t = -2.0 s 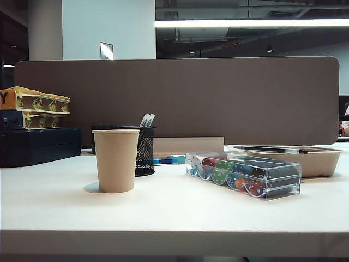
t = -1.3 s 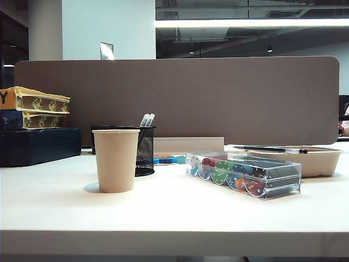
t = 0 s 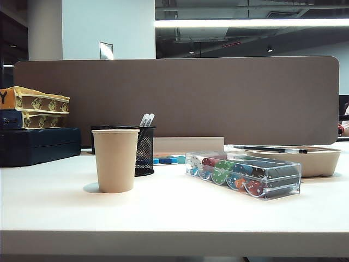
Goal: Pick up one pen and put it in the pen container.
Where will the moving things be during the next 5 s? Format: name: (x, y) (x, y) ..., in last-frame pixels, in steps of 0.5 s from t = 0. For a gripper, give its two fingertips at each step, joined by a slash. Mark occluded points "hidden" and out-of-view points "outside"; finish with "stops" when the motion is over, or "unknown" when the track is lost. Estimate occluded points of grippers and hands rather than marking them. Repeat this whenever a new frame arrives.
robot's left gripper: outside outside (9, 37)/(17, 36) (39, 55)/(46, 54) (52, 88)/(59, 86) (63, 81)/(69, 79) (70, 97)/(76, 95) (83, 101)/(89, 98) (101, 72)/(106, 69) (106, 83)/(112, 80) (107, 80)/(112, 77)
robot's right gripper: outside outside (329, 23)/(342, 24) (298, 72)/(308, 73) (280, 83)/(289, 84) (274, 97)/(283, 98) (272, 108)/(281, 110) (269, 127)/(278, 130) (262, 127)/(273, 130) (259, 133)/(269, 136) (263, 142)/(273, 144)

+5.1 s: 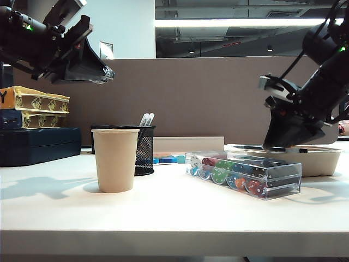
black gel pen with clear cap: (267, 149) (269, 148) (270, 148) (272, 146) (266, 135) (254, 115) (237, 89) (221, 62) (198, 39) (172, 26) (162, 14)
robot's left gripper: (107, 78)/(112, 75) (107, 78)/(112, 75) (107, 78)/(112, 75) (107, 77)/(112, 74) (107, 78)/(112, 75) (107, 78)/(112, 74) (109, 60)/(114, 55) (114, 34)/(119, 29) (122, 29)/(126, 21) (128, 21)/(133, 8) (132, 3)/outside
robot's right gripper: (263, 146)/(273, 148) (265, 150)/(275, 152) (269, 154)/(275, 154) (270, 156)/(273, 156) (265, 138)/(268, 139) (252, 122)/(254, 123) (235, 86)/(237, 88) (217, 66)/(219, 68) (201, 46)/(202, 49) (169, 31)/(171, 34) (163, 20)/(164, 23)

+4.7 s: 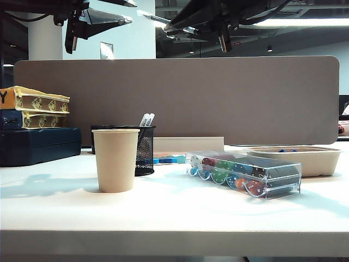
black gel pen with clear cap: (168, 23) (157, 6) (151, 1) (149, 0) (149, 0) (149, 1) (148, 4) (149, 18) (148, 22) (141, 42) (134, 68)
robot's left gripper: (131, 19)/(135, 6) (132, 1)/outside outside outside outside outside outside (136, 7)/(137, 4) (137, 5)/(138, 3) (133, 12)/(134, 10) (132, 41)/(134, 40)
robot's right gripper: (166, 28)/(167, 31) (154, 10)/(156, 14) (142, 1)/(143, 5) (142, 0)/(143, 4) outside/(143, 4) outside/(145, 9) outside/(152, 23) (182, 17)/(194, 40) (192, 20)/(203, 42) (200, 25)/(212, 45) (218, 32)/(230, 51)

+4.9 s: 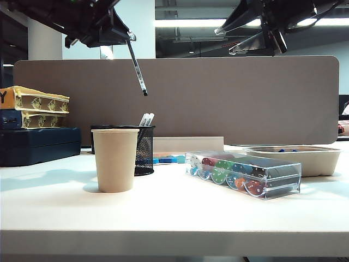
black gel pen with clear cap: (135, 64) (127, 87) (123, 112) (124, 131) (125, 137) (125, 138) (130, 137) (136, 136) (133, 138) stops
robot's left gripper: (131, 39)/(133, 38) (128, 65)/(129, 65) (124, 92)/(125, 91) (125, 113)/(126, 113) (127, 117)/(128, 116) (127, 118)/(133, 117) (124, 104)/(131, 102) (120, 99)/(127, 97) (113, 92)/(120, 90) (107, 74)/(115, 72) (96, 61)/(101, 60)
robot's right gripper: (218, 31)/(230, 50) (218, 41)/(230, 59) (218, 46)/(231, 64) (218, 48)/(231, 66) (219, 50)/(232, 67) (219, 50)/(232, 67) (219, 50)/(232, 68) (219, 50)/(232, 68) (230, 43)/(243, 60) (257, 17)/(271, 34) (264, 8)/(278, 26)

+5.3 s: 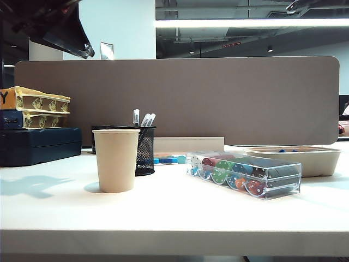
robot's left gripper: (88, 55)/(93, 54) (71, 51)/(76, 50) (63, 54)/(67, 53) (46, 70)/(50, 69) (26, 78)/(29, 77) (4, 71)/(8, 70) outside outside outside outside outside
robot's right gripper: outside/(288, 9) outside/(312, 5) (318, 11)/(338, 17) (339, 22)/outside outside outside outside outside outside outside outside

